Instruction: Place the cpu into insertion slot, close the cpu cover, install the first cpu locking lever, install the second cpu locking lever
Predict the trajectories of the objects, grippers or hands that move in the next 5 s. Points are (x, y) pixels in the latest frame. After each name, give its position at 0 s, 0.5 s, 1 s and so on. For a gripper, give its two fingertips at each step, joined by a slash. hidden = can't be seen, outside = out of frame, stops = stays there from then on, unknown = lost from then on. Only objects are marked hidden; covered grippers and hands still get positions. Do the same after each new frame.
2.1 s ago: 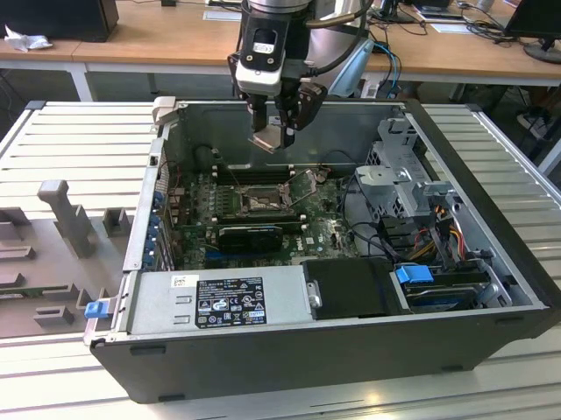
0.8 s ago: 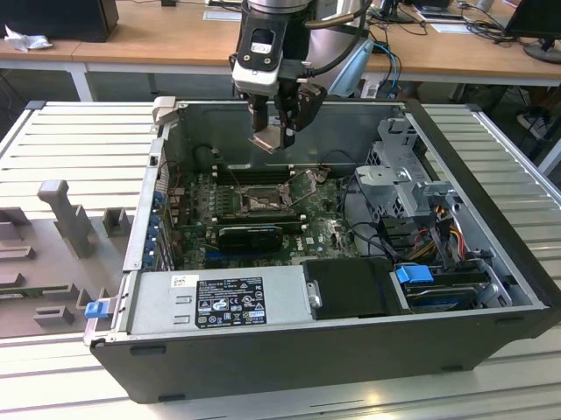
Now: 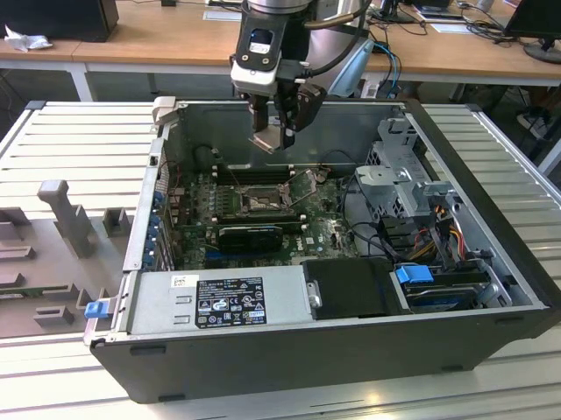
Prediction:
gripper: (284, 147)/(263, 133) (284, 147)/(263, 133) (284, 149)/(265, 134) (284, 150)/(266, 134) (283, 152)/(267, 135) (283, 152)/(268, 135) (283, 153)/(268, 135) (283, 153)/(269, 135) stops

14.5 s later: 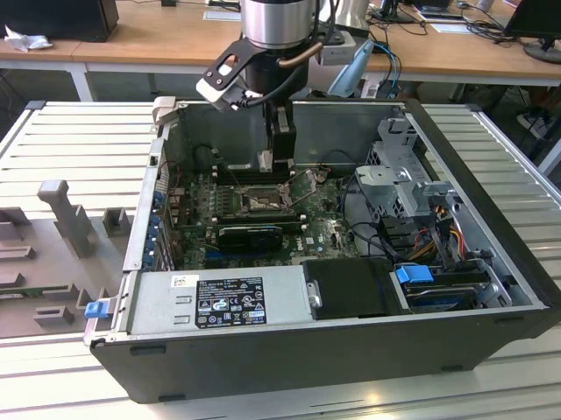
silver CPU chip: (272, 161) (271, 166) (271, 170) (270, 175) (269, 179) (267, 183) (265, 186) (264, 188) (262, 191) (263, 195) (263, 197)
gripper: (279, 172)/(275, 153) (278, 176)/(275, 157) (278, 183)/(274, 164) (277, 187)/(274, 168) (275, 191)/(272, 172) (274, 194)/(272, 176) (266, 198)/(264, 179) (265, 198)/(263, 180) (264, 202)/(262, 184) (265, 207)/(263, 189) (265, 209)/(263, 191)

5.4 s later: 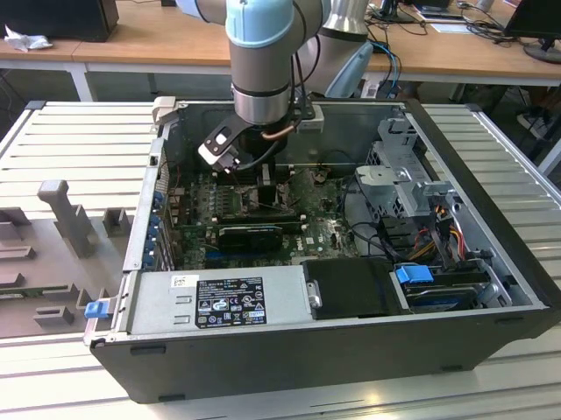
gripper: (265, 209)/(264, 192) (265, 210)/(263, 193) (265, 211)/(264, 193) (265, 210)/(264, 192) (266, 209)/(263, 189) (265, 202)/(264, 193) (265, 197)/(265, 197) stops

